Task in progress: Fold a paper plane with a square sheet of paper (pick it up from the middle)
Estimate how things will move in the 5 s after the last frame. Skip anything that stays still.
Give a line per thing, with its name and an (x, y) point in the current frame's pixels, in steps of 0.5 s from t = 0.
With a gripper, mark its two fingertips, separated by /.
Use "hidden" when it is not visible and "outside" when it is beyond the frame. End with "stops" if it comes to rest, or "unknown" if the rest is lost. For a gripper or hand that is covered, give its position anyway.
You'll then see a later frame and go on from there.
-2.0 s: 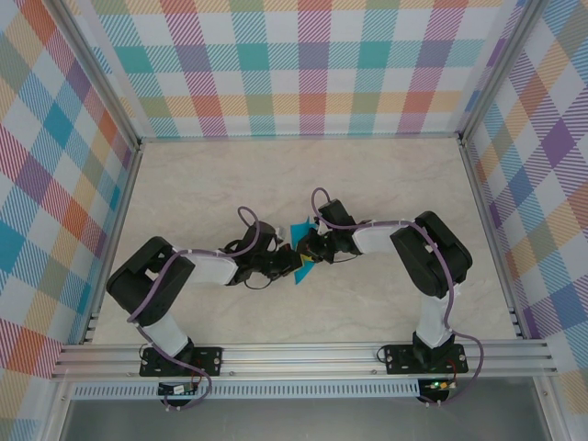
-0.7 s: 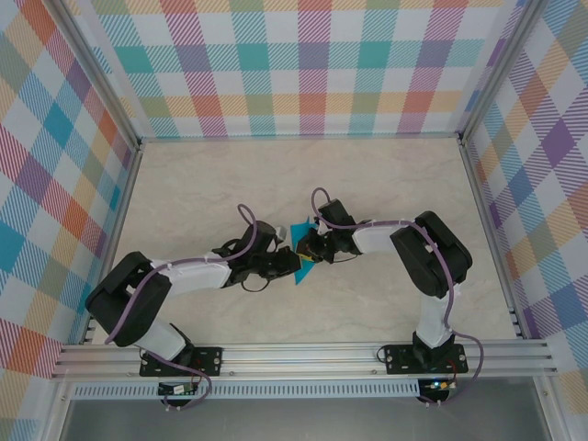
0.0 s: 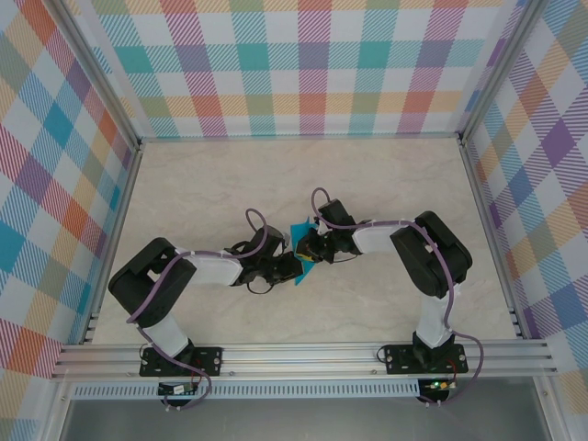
robot's left gripper: (301, 273)/(302, 272) (301, 275)/(302, 275) (301, 282)/(302, 282) (292, 276)/(294, 276) (301, 269)/(303, 268) (301, 271)/(303, 270) (301, 275)/(302, 274) (295, 282)/(296, 282) (293, 276)/(297, 275) (300, 279)/(304, 277) (289, 285)/(293, 284)

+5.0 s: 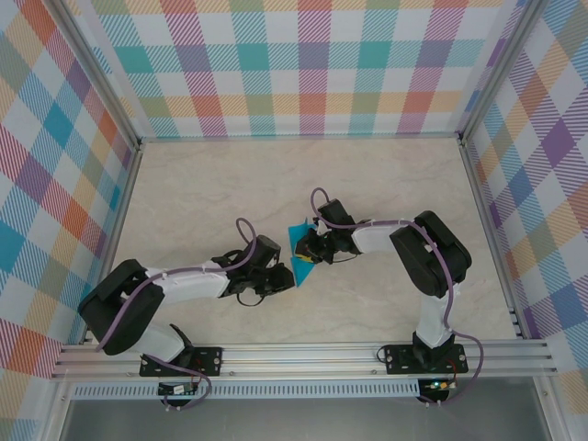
robot's left gripper: (289, 285)/(293, 284) (304, 277)/(308, 275) (299, 285)/(303, 283) (281, 280)/(285, 279) (289, 273)/(291, 272) (301, 267)/(301, 267) (298, 270)/(298, 270) stops

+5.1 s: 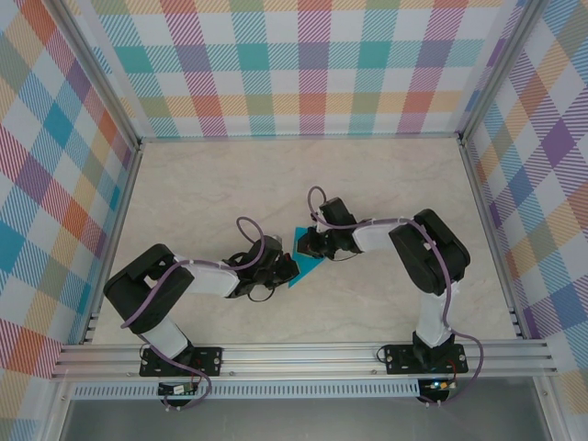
robot's right gripper: (298, 249)/(300, 250) (303, 242)/(305, 243) (308, 233)/(310, 234) (315, 220)/(318, 222) (322, 214)/(325, 216) (295, 254)/(295, 254) (298, 259)/(298, 259) (315, 233)/(315, 234) (318, 217)/(320, 219) (301, 248)/(301, 249) (301, 249)/(302, 250)

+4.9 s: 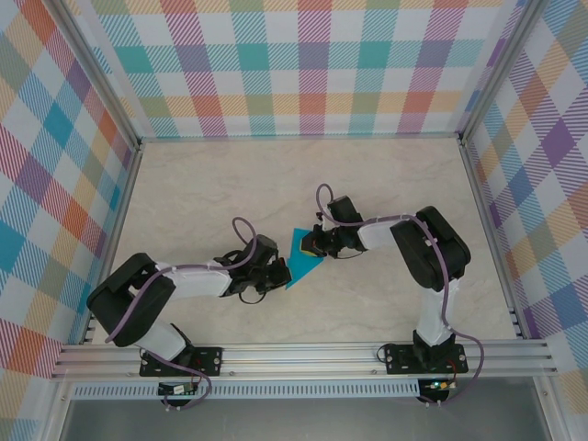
robot's left gripper: (288, 277)/(288, 277) (298, 261)/(300, 260) (298, 269)/(300, 267) (283, 286)/(285, 284) (291, 274)/(295, 272) (290, 283)/(293, 281) (274, 285)/(278, 283) (273, 274)/(280, 271) (285, 270)/(295, 267) stops
robot's right gripper: (301, 249)/(302, 250) (301, 249)/(302, 249) (301, 249)/(302, 250) (301, 249)/(302, 250) (301, 249)/(302, 250) (301, 249)/(302, 250) (301, 251)/(303, 252) (305, 253)/(310, 254) (325, 263)/(333, 268) stops

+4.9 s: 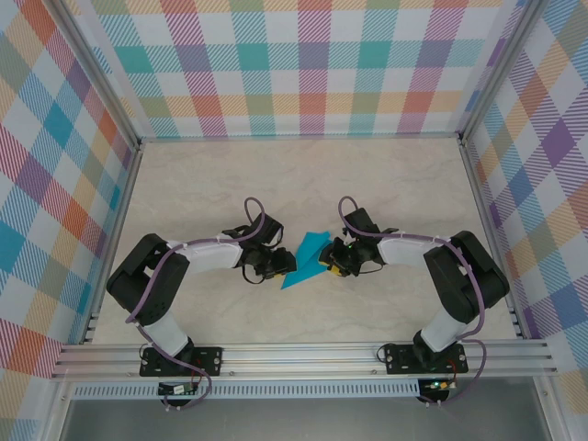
blue folded paper: (308, 258) (308, 258) (307, 257) (306, 257) (307, 252) (309, 244) (313, 241) (320, 245) (326, 250) (320, 253) (313, 256)
robot's left gripper: (285, 273)/(294, 271) (286, 273)/(294, 271) (286, 273)/(294, 271) (286, 273)/(294, 271) (286, 273)/(294, 270) (287, 274)/(295, 271) (244, 264)/(256, 258) (228, 270)/(240, 262) (218, 276)/(232, 265) (217, 278)/(231, 266) (225, 282)/(241, 271)
robot's right gripper: (321, 262)/(329, 267) (320, 261)/(327, 267) (315, 256)/(323, 263) (310, 248)/(318, 255) (302, 250)/(309, 256) (305, 252)/(306, 253) (323, 228)/(325, 228) (334, 231)/(336, 230) (324, 241)/(326, 240) (314, 255)/(321, 251) (290, 245)/(313, 243)

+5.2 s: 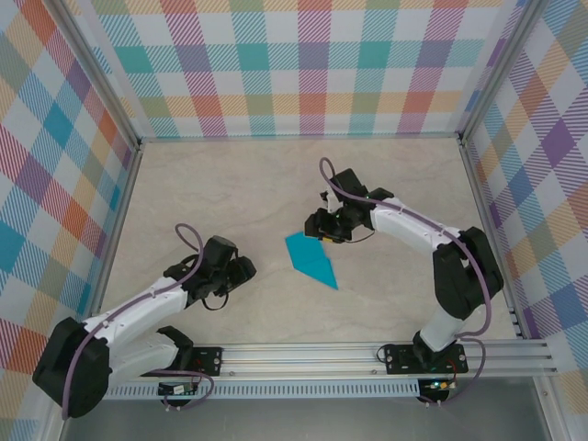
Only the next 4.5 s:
robot's left gripper: (234, 280)/(250, 270) (248, 274)/(264, 264) (250, 273)/(266, 263) (257, 269)/(273, 260) (267, 264)/(283, 253) (272, 261)/(287, 250) (275, 260)/(291, 249) (284, 264)/(297, 251) (288, 269)/(300, 256) (290, 268)/(301, 255)
robot's right gripper: (305, 235)/(317, 238) (309, 246)/(312, 248) (309, 249)/(312, 251) (308, 241)/(313, 243) (312, 255)/(316, 256) (318, 259)/(321, 261) stops

